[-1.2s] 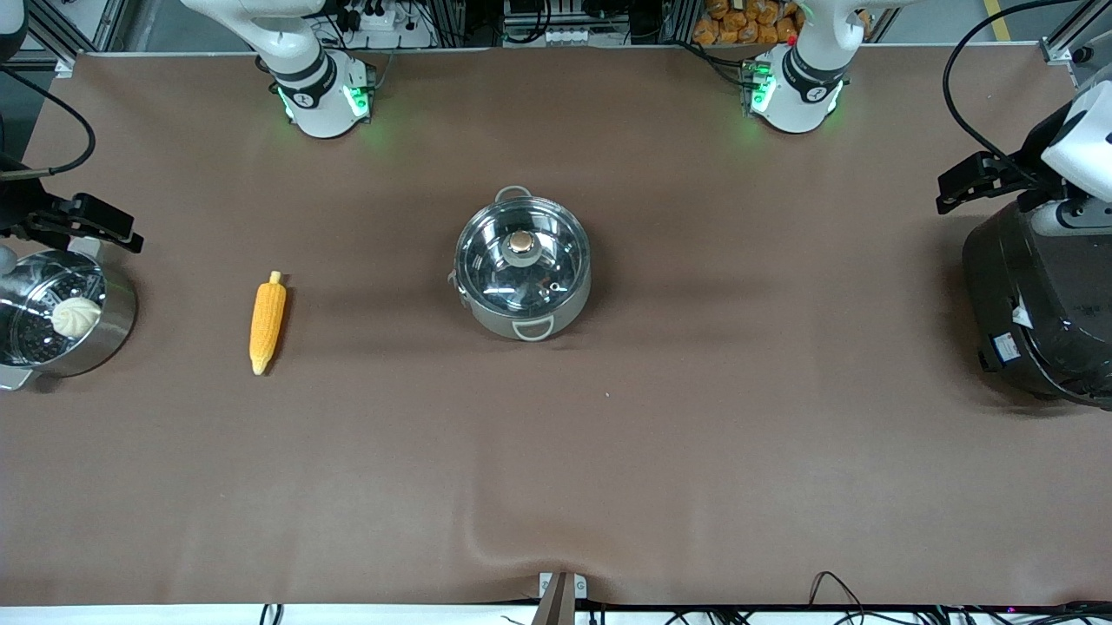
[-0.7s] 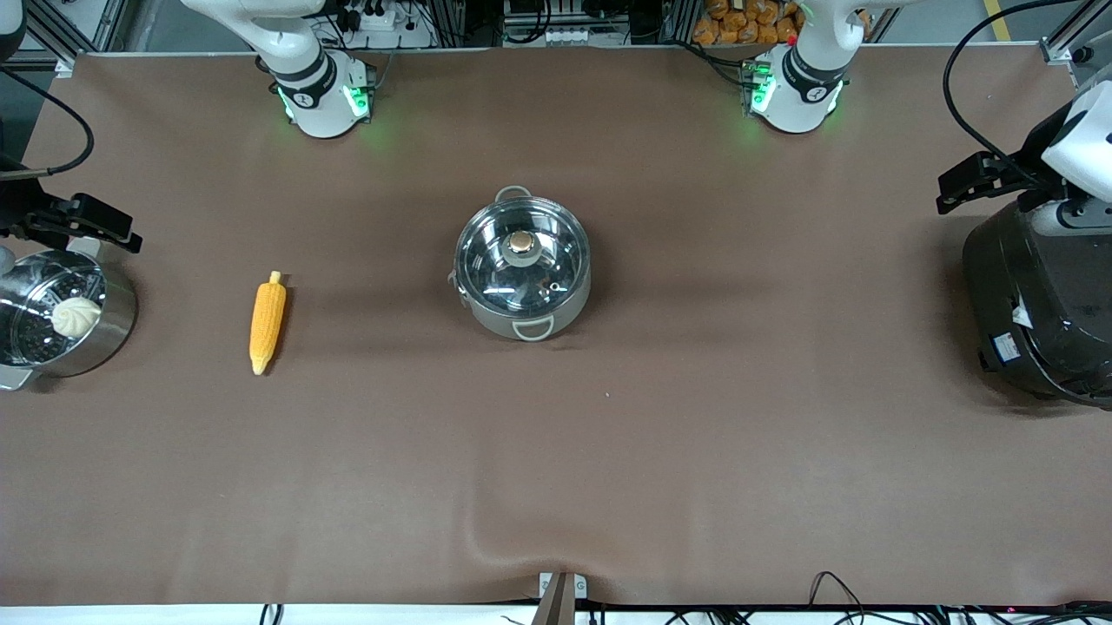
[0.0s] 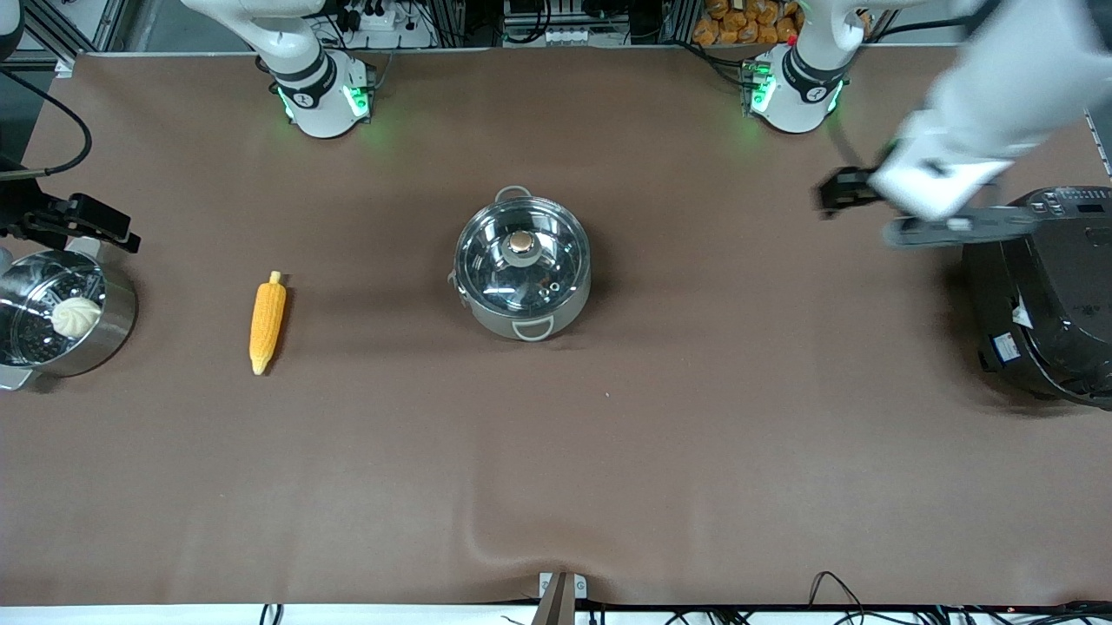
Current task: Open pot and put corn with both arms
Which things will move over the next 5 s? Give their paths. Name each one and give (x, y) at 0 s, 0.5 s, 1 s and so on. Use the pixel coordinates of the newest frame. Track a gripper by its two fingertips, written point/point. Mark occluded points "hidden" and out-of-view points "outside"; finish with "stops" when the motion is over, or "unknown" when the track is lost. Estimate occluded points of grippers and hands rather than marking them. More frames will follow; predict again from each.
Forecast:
yellow corn cob: (268, 323) (268, 323) (268, 323) (268, 323) (268, 323) (268, 323) (268, 323) (268, 320) (258, 312) (254, 301) (304, 282)
glass pot lid with knob: (521, 254) (521, 254) (521, 254) (521, 254) (521, 254) (521, 254) (521, 254) (521, 254) (527, 254) (573, 258) (666, 279)
robot's left gripper: (826, 214)/(897, 207) (657, 235)/(718, 218) (538, 251)/(591, 231) (505, 243)/(552, 225) (505, 248)/(548, 232) (507, 250)/(546, 235) (508, 252)/(544, 238) (508, 252)/(533, 243) (508, 253)/(533, 244) (546, 249)/(574, 240) (655, 272)/(687, 264)
robot's right gripper: (68, 245)/(135, 246) (90, 276)/(152, 277) (146, 316)/(200, 316) (203, 333)/(251, 332) (232, 340)/(277, 336) (243, 333)/(286, 326) (239, 331)/(282, 323) (255, 329)/(278, 325) (263, 321)/(276, 318) (250, 310)/(266, 307) (322, 288)/(340, 288)

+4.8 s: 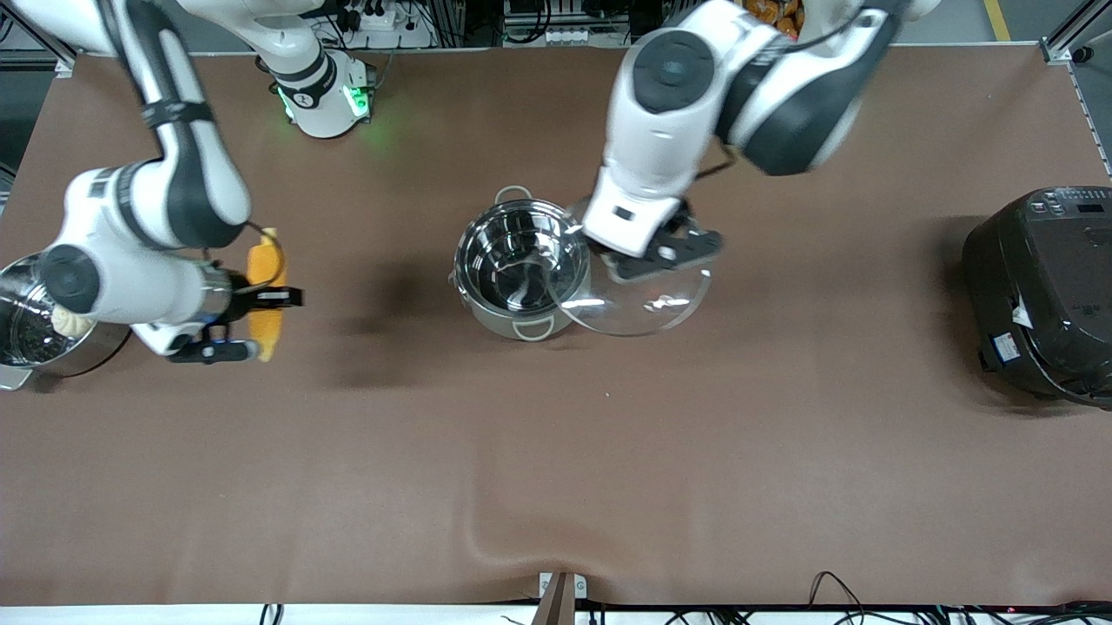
yellow corn cob: (266, 295) (361, 262) (457, 229) (498, 236) (508, 246) (515, 251) stops
glass pot lid with knob: (631, 264) (719, 301) (806, 337) (810, 347) (795, 338) (802, 332) stops
robot's left gripper: (611, 256)/(642, 247) (716, 296)/(749, 288) (803, 337)/(833, 331) (807, 347)/(833, 342) (791, 337)/(816, 332) (796, 328)/(819, 324) (819, 359)/(866, 351) (886, 387)/(940, 375) (932, 355)/(994, 340) (950, 317)/(1017, 300) (960, 274)/(1032, 262)
robot's right gripper: (276, 301)/(292, 301) (386, 263)/(405, 264) (457, 235)/(475, 239) (493, 243)/(511, 247) (502, 254)/(519, 258) (508, 260)/(526, 264) (497, 257)/(538, 269) (469, 262)/(515, 281) (299, 254)/(357, 269) (141, 264)/(205, 270) (59, 256)/(127, 257)

